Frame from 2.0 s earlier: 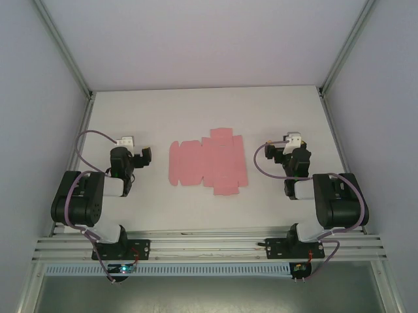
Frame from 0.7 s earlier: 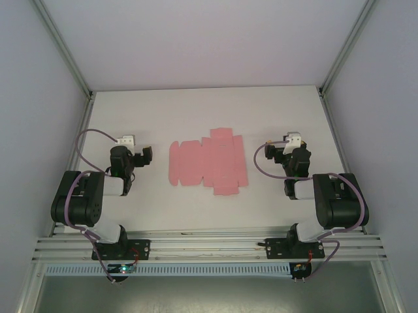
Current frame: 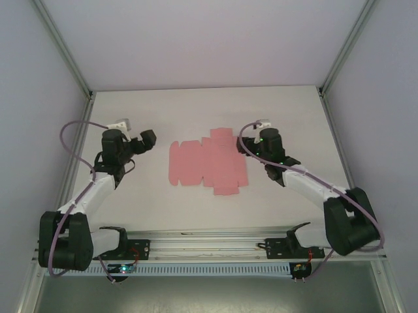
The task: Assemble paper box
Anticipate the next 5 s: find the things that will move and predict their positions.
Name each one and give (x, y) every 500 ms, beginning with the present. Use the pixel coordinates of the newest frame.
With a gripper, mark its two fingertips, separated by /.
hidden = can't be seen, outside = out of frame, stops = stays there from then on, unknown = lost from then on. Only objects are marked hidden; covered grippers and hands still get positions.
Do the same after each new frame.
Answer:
pink paper box: (210, 161) (210, 160) (210, 159) (211, 158) (212, 157) (216, 156) (216, 155) (214, 150) (213, 137) (215, 130) (214, 131)
robot's left gripper: (134, 137)/(152, 131) (161, 155)/(178, 150) (166, 158)/(182, 152) (171, 164)/(188, 157) (178, 165)/(193, 158) (191, 143)/(200, 139) (192, 145)/(199, 143) (192, 146)/(192, 146) (190, 138)/(190, 138) (184, 137)/(184, 137) (182, 138)/(183, 138)
robot's right gripper: (241, 137)/(255, 136) (229, 157)/(239, 157) (232, 154)/(240, 155) (232, 153)/(240, 155) (231, 154)/(239, 155) (231, 154)/(239, 155) (231, 154)/(239, 155) (230, 155)/(242, 155) (248, 150)/(261, 151) (248, 148)/(253, 147) (249, 146)/(250, 146)

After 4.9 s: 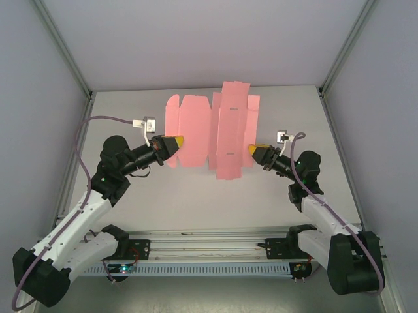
pink paper box: (214, 130) (216, 132) (209, 153) (207, 166) (206, 178) (204, 190) (204, 189) (204, 187) (202, 180) (199, 172) (198, 171)
robot's left gripper: (183, 138)/(183, 138) (179, 138)/(179, 139) (137, 157)/(159, 150) (141, 160)/(164, 156) (173, 147)/(192, 151) (185, 147)/(196, 155) (190, 151)/(197, 156) (197, 151)/(197, 151) (203, 142)/(204, 142) (204, 139)/(207, 138) (181, 144)/(203, 144)
robot's right gripper: (249, 146)/(251, 146) (251, 148)/(251, 148) (238, 161)/(238, 161) (235, 158)/(235, 158) (224, 160)/(224, 160) (223, 161)/(223, 161) (223, 161)/(223, 161) (223, 159)/(223, 159) (224, 157)/(224, 157) (223, 157)/(223, 157) (225, 148)/(225, 148)

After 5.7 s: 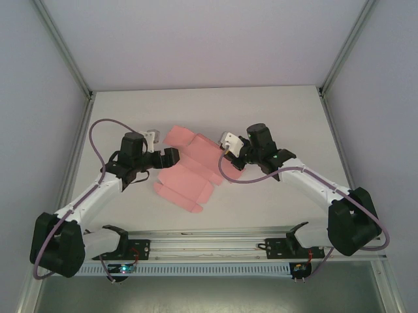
pink paper box: (196, 168) (195, 170) (197, 170) (200, 176) (203, 178) (202, 179) (200, 180) (199, 178) (201, 171) stops
robot's left gripper: (163, 153)/(179, 152) (172, 151)/(179, 152) (180, 155)/(183, 156) (187, 162)/(187, 162) (192, 165)/(192, 165) (194, 165)/(202, 168) (168, 163)/(193, 166) (138, 165)/(161, 159) (134, 166)/(156, 158) (132, 166)/(153, 157) (160, 136)/(181, 141)
robot's right gripper: (223, 151)/(223, 150) (223, 152)/(223, 152) (223, 152)/(223, 152) (223, 155)/(223, 155) (223, 157)/(223, 157) (223, 157)/(223, 157) (221, 157)/(221, 156) (216, 153)/(216, 153) (215, 145)/(215, 145) (216, 150)/(216, 150) (216, 150)/(216, 150)

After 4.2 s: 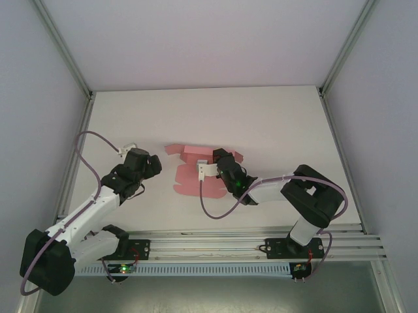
robot's left gripper: (133, 168)/(155, 159) (144, 157)/(165, 153) (168, 138)/(182, 144) (179, 144)/(182, 146) (185, 151)/(185, 151) (187, 150)/(189, 149) (176, 152)/(187, 151) (140, 156)/(162, 150) (174, 160)/(185, 160) (180, 159)/(189, 161) (185, 158)/(194, 161)

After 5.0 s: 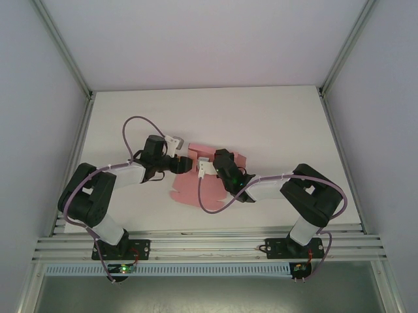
robot's left gripper: (185, 158)/(194, 161) (188, 157)/(193, 159) (189, 155)/(191, 156) (189, 152)/(190, 152) (187, 154)/(188, 154) (186, 154)/(187, 154) (186, 155)/(187, 155) (183, 150)/(184, 151) (182, 153)/(183, 153) (183, 157)/(184, 157) (189, 159)/(190, 159)
robot's right gripper: (218, 151)/(218, 151) (217, 152)/(217, 152) (216, 153)/(216, 153) (216, 153)/(216, 153) (215, 154)/(215, 154) (215, 154)/(215, 154) (215, 153)/(215, 152) (216, 158)/(227, 135) (228, 138)/(251, 122) (219, 152)/(238, 136) (213, 147)/(235, 135)

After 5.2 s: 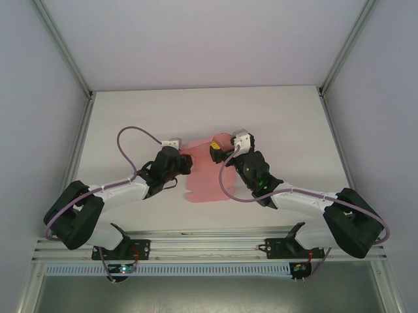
robot's right gripper: (214, 141)/(237, 133) (237, 144)/(259, 141) (248, 159)/(268, 161) (241, 155)/(260, 156) (229, 154)/(249, 151) (222, 153)/(244, 151) (232, 151)/(254, 146) (265, 139)/(288, 138) (239, 146)/(257, 142) (223, 159)/(238, 149) (218, 160)/(233, 149)

